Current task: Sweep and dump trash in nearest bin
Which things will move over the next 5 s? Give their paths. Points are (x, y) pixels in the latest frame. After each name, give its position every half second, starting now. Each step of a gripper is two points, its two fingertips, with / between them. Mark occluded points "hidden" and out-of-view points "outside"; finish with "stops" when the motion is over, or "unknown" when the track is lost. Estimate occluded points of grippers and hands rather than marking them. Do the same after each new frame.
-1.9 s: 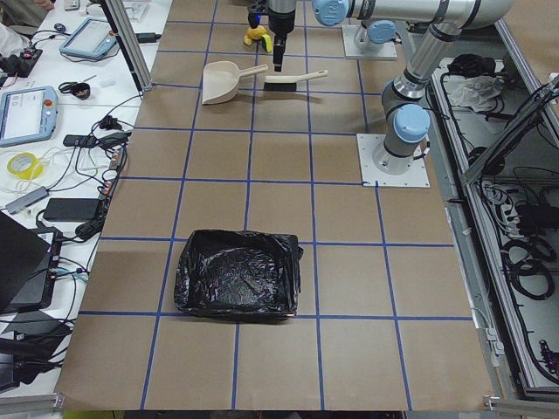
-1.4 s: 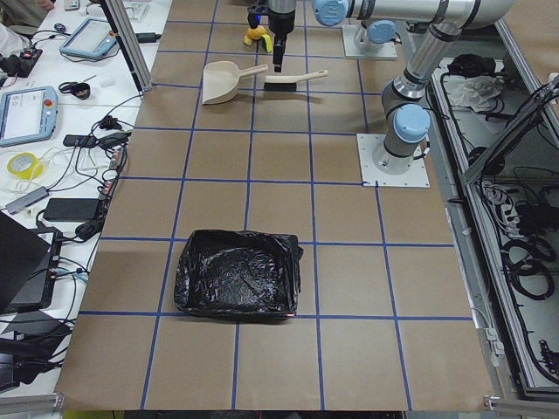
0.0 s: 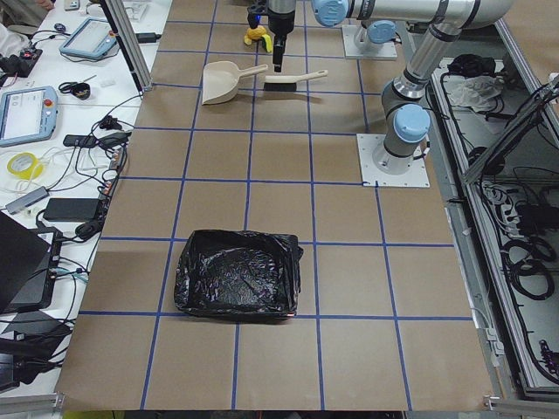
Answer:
robot's left gripper: (278, 72)/(281, 55) (278, 73)/(281, 56) (283, 76)/(286, 58) (293, 69)/(296, 52) (303, 72)/(306, 56) (310, 74)/(312, 59) (313, 73)/(314, 58) (317, 71)/(317, 57) (321, 71)/(320, 57) stops

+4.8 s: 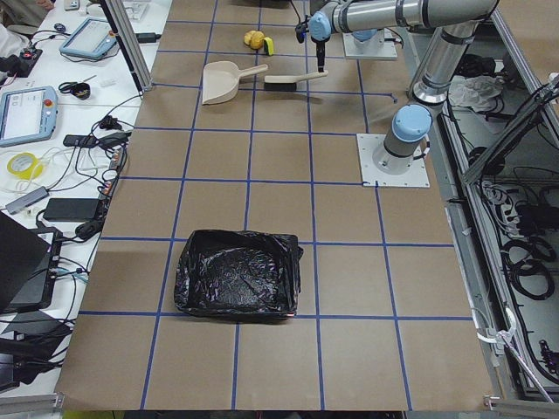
beige hand brush with black bristles: (288, 82) (288, 82) (288, 82) (290, 82) (292, 82) (294, 81) (283, 84) (267, 87) (255, 87) (253, 78) (251, 69)
beige dustpan: (224, 80) (224, 80) (224, 80) (224, 81) (224, 81) (224, 81) (224, 70) (224, 55) (227, 40) (237, 27) (247, 14)
robot's left gripper: (321, 73)/(321, 59) (320, 78)/(319, 64) (318, 83)/(318, 70) (319, 80)/(319, 76) (320, 78)/(320, 74) (325, 76)/(324, 72) (320, 78)/(319, 74) (304, 79)/(303, 75) (288, 84)/(286, 79) (279, 74)/(277, 70) (283, 61)/(281, 57)
robot's right gripper: outside (237, 9)/(234, 1) (234, 42)/(230, 36) (243, 65)/(240, 58) (253, 77)/(251, 67) (256, 79)/(255, 72) (255, 77)/(255, 74) (253, 62)/(252, 58) (261, 22)/(259, 18) outside outside

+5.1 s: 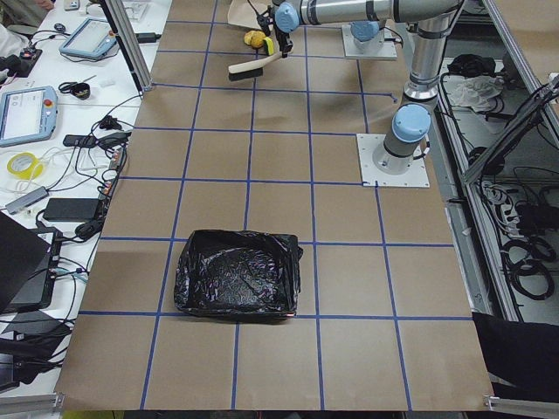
beige hand brush with black bristles: (251, 67) (259, 62) (268, 57) (272, 55) (276, 52) (281, 50) (281, 48) (278, 46) (271, 41) (260, 35) (256, 26)
robot's left gripper: (285, 58)/(283, 54) (290, 54)/(288, 50) (298, 48)/(295, 44) (302, 48)/(300, 44) (306, 43)/(304, 39) (310, 36)/(308, 32) (311, 36)/(309, 32) (308, 36)/(306, 32) (300, 39)/(299, 35) (289, 35)/(288, 31) (283, 29)/(283, 25)

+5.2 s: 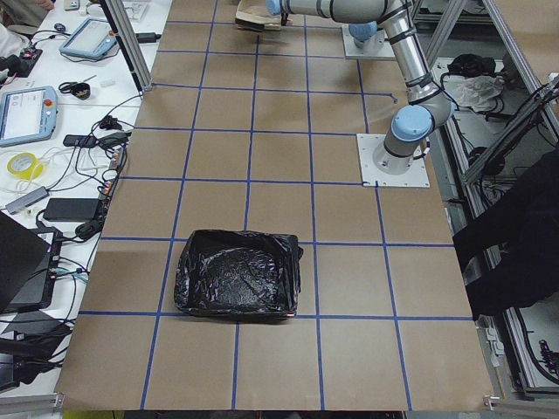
beige hand brush with black bristles: (254, 22) (259, 16) (263, 16) (268, 20) (257, 29) (252, 33) (249, 35) (248, 34) (251, 28) (254, 22) (258, 17)
yellow-green sponge: hidden (260, 23) (261, 21) (261, 19) (261, 18) (261, 18) (261, 18) (262, 18) (263, 17) (264, 15) (266, 12)
yellow potato-like lump: hidden (244, 24) (243, 25) (243, 25) (247, 22) (247, 23) (247, 24) (247, 23) (248, 18) (250, 15) hidden
robot's left gripper: (284, 24)/(285, 19) (289, 17)/(290, 13) (293, 20)/(293, 16) (298, 17)/(297, 13) (287, 25)/(286, 21) (280, 28)/(278, 24) (277, 32)/(276, 27) (275, 34)/(274, 30) (275, 33)/(275, 28) (286, 27)/(286, 23) (288, 23)/(289, 19)

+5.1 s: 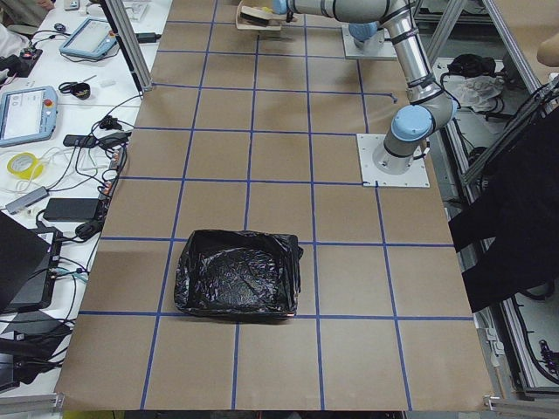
beige hand brush with black bristles: (259, 16) (255, 26) (252, 36) (252, 46) (261, 58) (270, 70) (275, 75) (278, 78) (280, 81) stops
robot's left gripper: (289, 24)/(289, 20) (291, 31)/(291, 27) (286, 37)/(287, 33) (277, 45)/(277, 41) (285, 56)/(286, 52) (299, 69)/(300, 65) (310, 77)/(310, 73) (310, 78)/(310, 74) stops

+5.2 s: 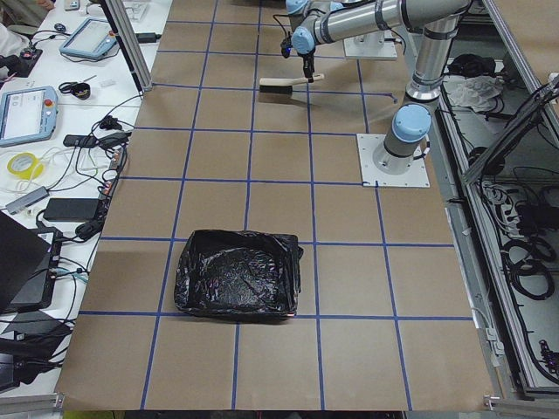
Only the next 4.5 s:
beige dustpan: hidden hidden (217, 1) (213, 23) (209, 50) (215, 65) (223, 78) stops
robot's left gripper: (312, 83)/(313, 74) (306, 77)/(307, 63) (281, 57)/(283, 42) (259, 63)/(260, 46) (259, 83)/(259, 65) (264, 83)/(264, 65) (264, 83)/(265, 66) (264, 77)/(266, 60) stops
robot's right gripper: outside outside outside (243, 9)/(242, 6) (242, 50)/(242, 46) (250, 72)/(250, 68) (256, 78)/(257, 74) (256, 79)/(257, 75) (256, 80)/(257, 76) (249, 76)/(250, 66)

